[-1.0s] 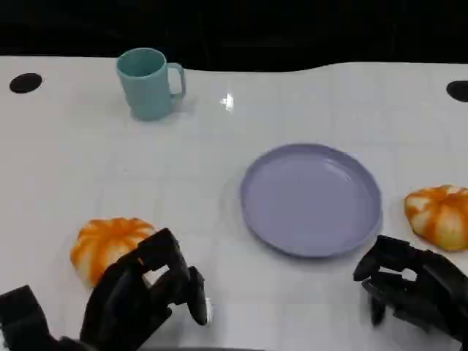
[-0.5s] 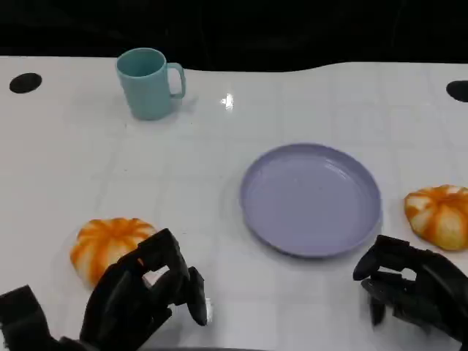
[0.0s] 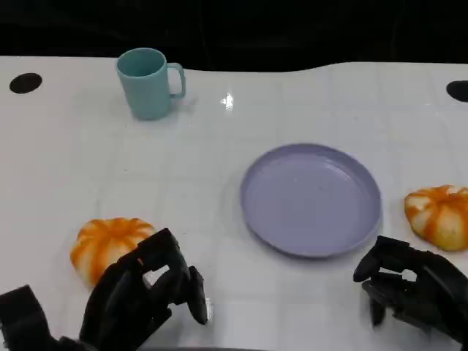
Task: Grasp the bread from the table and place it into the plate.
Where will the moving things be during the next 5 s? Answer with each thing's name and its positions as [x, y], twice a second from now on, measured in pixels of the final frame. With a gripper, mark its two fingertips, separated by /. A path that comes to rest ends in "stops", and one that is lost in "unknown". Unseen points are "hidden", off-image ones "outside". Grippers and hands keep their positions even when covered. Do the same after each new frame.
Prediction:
orange striped bread: [115, 253] [115, 253] [115, 253] [115, 253] [116, 253] [116, 253] [116, 250] [119, 234] [131, 203] [160, 174] [202, 159]
left gripper: [181, 275]/[203, 322] [189, 281]/[214, 255] [190, 301]/[208, 233] [172, 306]/[194, 220] [143, 301]/[174, 214] [118, 296]/[158, 212] [119, 286]/[154, 222] [134, 263]/[160, 223] [151, 233]/[173, 205] [180, 205]/[201, 173] [221, 192]/[242, 159]

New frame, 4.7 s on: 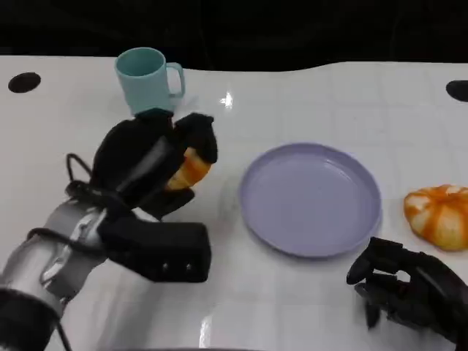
orange striped bread: [172, 162] [222, 157] [273, 151] [298, 171] [303, 183] [313, 188] [322, 193] stops
left gripper: [192, 193]/[212, 161] [240, 191]/[263, 158] [288, 189]/[313, 155] [307, 204]/[340, 170] [304, 208]/[352, 165] [301, 208]/[345, 151] [297, 208]/[339, 137] [291, 210]/[318, 151] [272, 216]/[287, 187] [242, 235]/[253, 239] [207, 258]/[220, 295]

